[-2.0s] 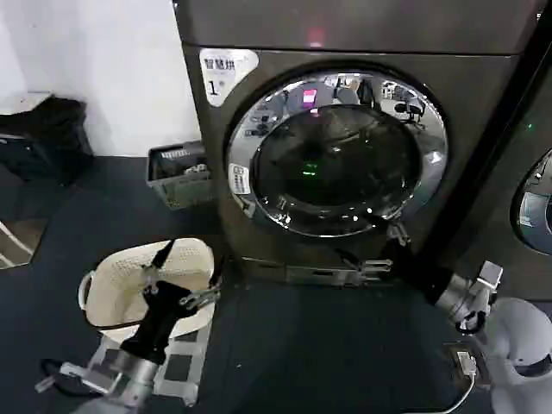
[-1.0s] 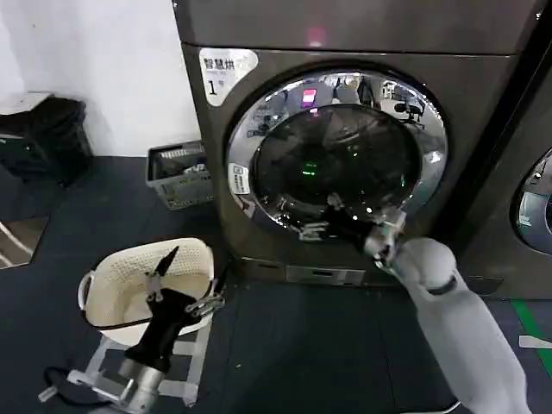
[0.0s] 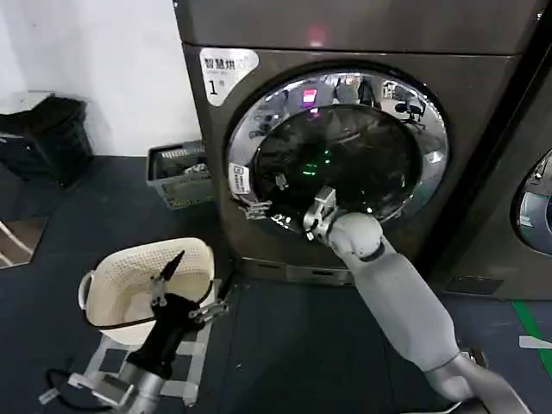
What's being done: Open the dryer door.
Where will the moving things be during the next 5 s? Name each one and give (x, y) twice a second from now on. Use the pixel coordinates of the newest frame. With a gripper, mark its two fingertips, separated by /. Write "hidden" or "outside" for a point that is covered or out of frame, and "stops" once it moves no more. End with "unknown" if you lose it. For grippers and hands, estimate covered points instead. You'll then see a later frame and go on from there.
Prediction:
round glass dryer door: (337, 155) (337, 156) (336, 161) (338, 169) (340, 177) (342, 185) (347, 193) (351, 200) (356, 207) (362, 214) (368, 221)
left gripper: (185, 250)/(233, 269) (185, 249)/(234, 269) (182, 248)/(230, 266) (172, 240)/(217, 257) (161, 231)/(204, 247) (157, 223)/(197, 239) (177, 215)/(214, 234) (197, 207)/(231, 230) (220, 206)/(250, 233) (248, 216)/(273, 248) (275, 225)/(295, 263)
right gripper: (255, 174)/(231, 198) (249, 178)/(225, 203) (245, 189)/(221, 221) (249, 211)/(233, 249) (253, 234)/(244, 278) (259, 254)/(257, 304) (274, 268)/(275, 320) (288, 281)/(294, 336) (324, 281)/(328, 334) (391, 261)/(385, 305) (459, 241)/(443, 277)

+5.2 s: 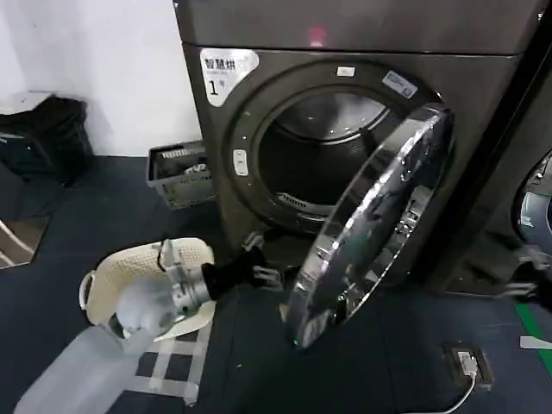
round glass dryer door: (371, 224) (425, 248) (467, 260) (493, 256) (519, 251) (531, 245) (532, 237) (532, 230) stops
left gripper: (285, 229)/(304, 269) (347, 258)/(359, 306) (405, 275)/(415, 327) (459, 271)/(472, 325) (513, 268)/(529, 322) (499, 248)/(527, 295) (468, 225)/(495, 266) (465, 204)/(501, 246) (470, 190)/(515, 236) (428, 193)/(467, 241) (342, 209)/(361, 254)

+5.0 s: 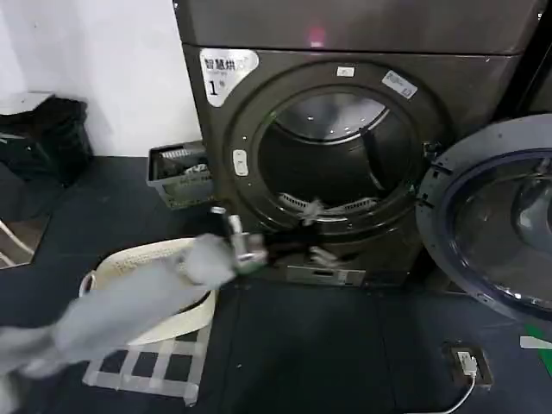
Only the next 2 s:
left gripper: (342, 209)/(361, 254) (255, 222)/(263, 265) (167, 236)/(165, 276) (138, 252)/(132, 290) (129, 260)/(120, 297)

